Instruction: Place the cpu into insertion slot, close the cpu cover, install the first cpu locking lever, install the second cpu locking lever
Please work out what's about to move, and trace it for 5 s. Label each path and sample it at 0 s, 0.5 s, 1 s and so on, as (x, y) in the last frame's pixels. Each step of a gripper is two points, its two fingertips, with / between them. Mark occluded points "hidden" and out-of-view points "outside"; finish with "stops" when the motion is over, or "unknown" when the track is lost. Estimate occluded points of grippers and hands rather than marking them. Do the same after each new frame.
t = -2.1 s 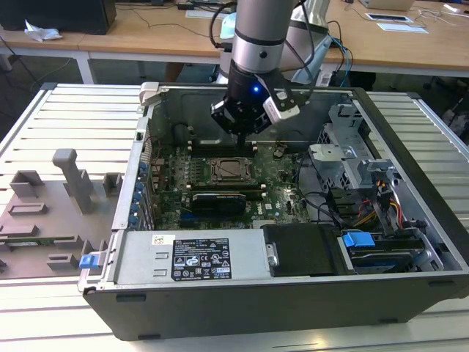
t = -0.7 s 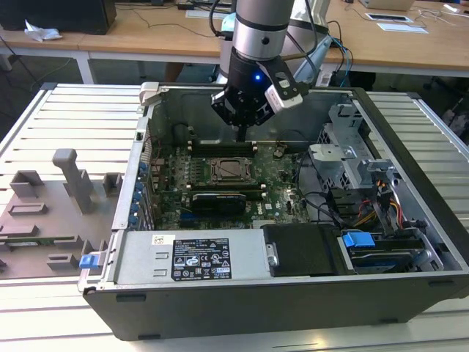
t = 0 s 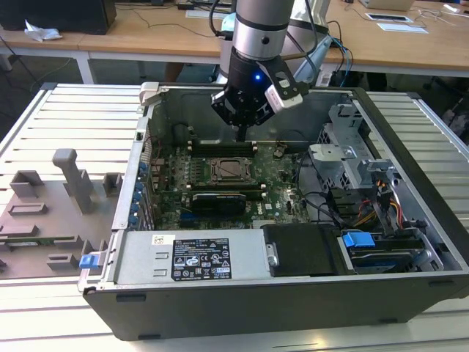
gripper: (240, 141)/(240, 141) (240, 141)/(240, 141) (240, 142)/(240, 142) (241, 145)/(240, 145) (241, 150)/(241, 150) (242, 152)/(241, 152) (242, 154)/(242, 154) (242, 156)/(242, 156) (243, 158)/(242, 158) (243, 162)/(242, 162) (242, 166)/(242, 166)

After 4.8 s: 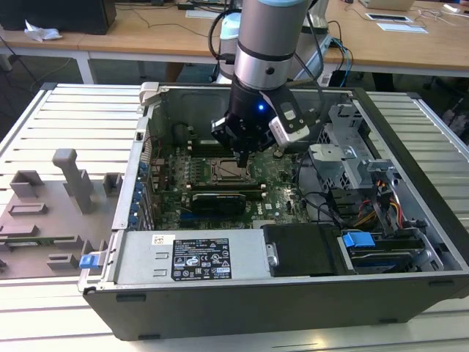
metal CPU locking lever: (230, 173) (230, 173) (230, 173) (229, 175) (228, 177) (228, 179) stops
gripper: (242, 165)/(242, 165) (240, 162)/(240, 162) (234, 164)/(233, 164) (227, 170)/(226, 170) (216, 176)/(216, 176) (212, 181)/(212, 181) (210, 184)/(210, 184) (209, 186)/(208, 186) (209, 183)/(208, 183) stops

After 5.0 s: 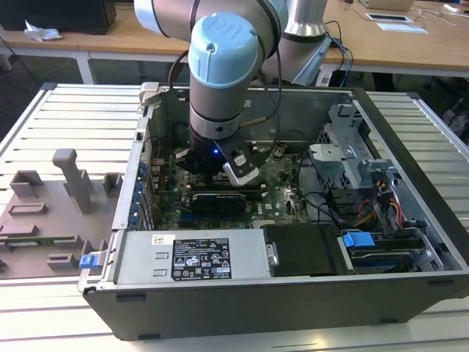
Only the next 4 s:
gripper: (209, 181)/(209, 181) (209, 182)/(209, 182) (210, 179)/(209, 179) (217, 176)/(217, 176) (226, 181)/(226, 181) (228, 176)/(228, 176) (229, 168)/(229, 168) (230, 160)/(230, 160) (231, 152)/(230, 152)

